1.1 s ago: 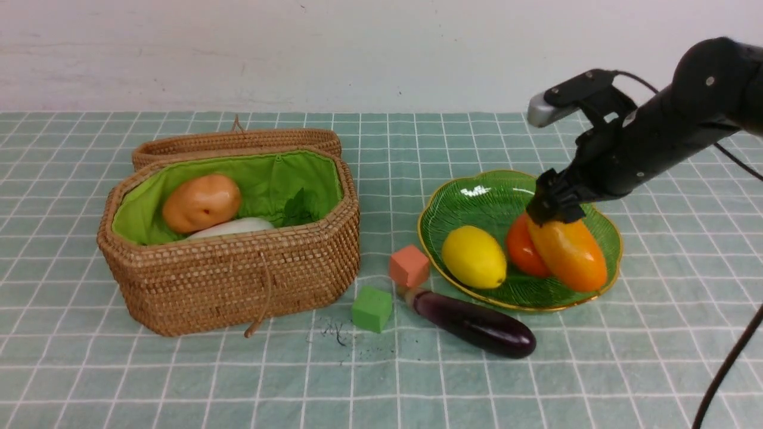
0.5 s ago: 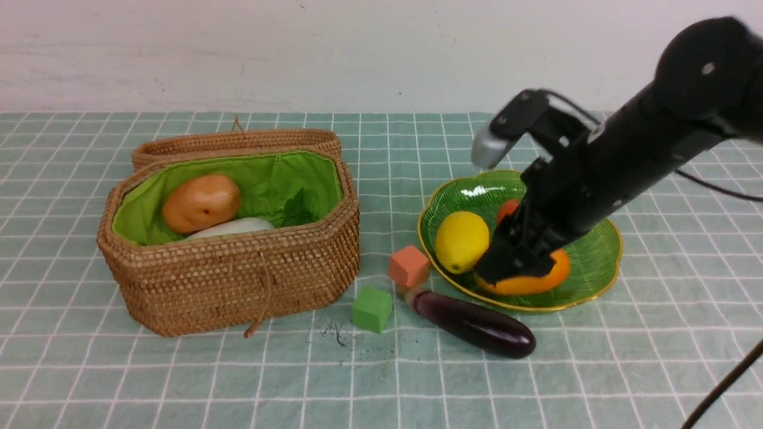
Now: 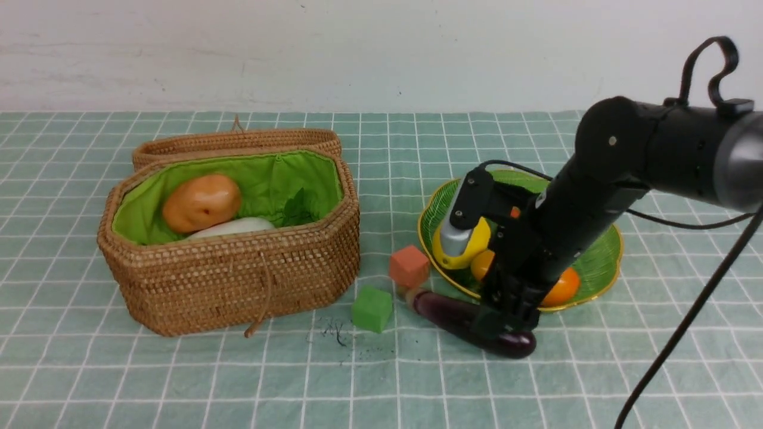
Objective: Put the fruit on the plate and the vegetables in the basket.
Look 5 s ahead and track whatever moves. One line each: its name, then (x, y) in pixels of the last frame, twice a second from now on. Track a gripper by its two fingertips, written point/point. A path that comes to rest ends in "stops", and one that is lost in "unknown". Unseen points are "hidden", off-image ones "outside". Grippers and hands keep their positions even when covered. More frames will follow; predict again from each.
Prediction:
purple eggplant: (473, 323) (473, 323) (466, 329) (458, 320) (448, 309) (382, 215) (269, 97) (256, 192) hidden hidden hidden
orange mango: (526, 276) (526, 276) (513, 251) (509, 246) stops
yellow lemon: (460, 241) (459, 238) (463, 222) (457, 215) (461, 218) stops
red tomato: (527, 228) (527, 224) (528, 211) (522, 196) (524, 196) (530, 197) stops
robot's right gripper: (478, 330)/(489, 287) (479, 351)/(488, 308) (477, 359)/(486, 318) (468, 352)/(479, 311) (474, 383)/(481, 352) (401, 249)/(410, 223) (267, 157)/(283, 123) (256, 195)/(279, 143) (463, 94)/(470, 83) (570, 79)/(570, 79) (587, 72)/(588, 72)

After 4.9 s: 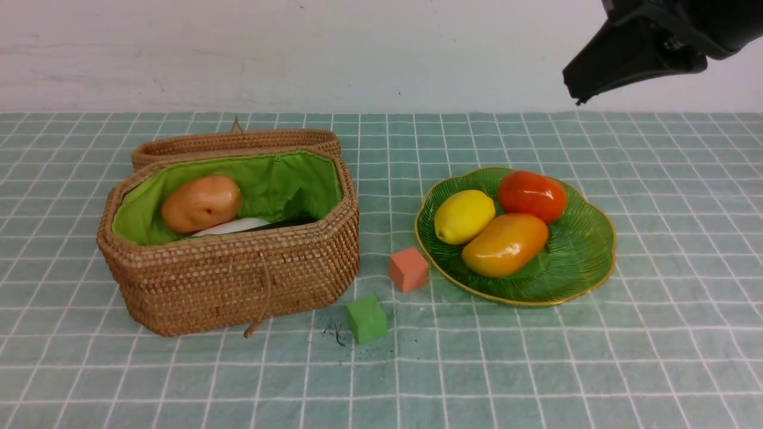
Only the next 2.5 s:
robot's right gripper: (571, 79)/(571, 79) (748, 109)/(749, 109) outside outside stops

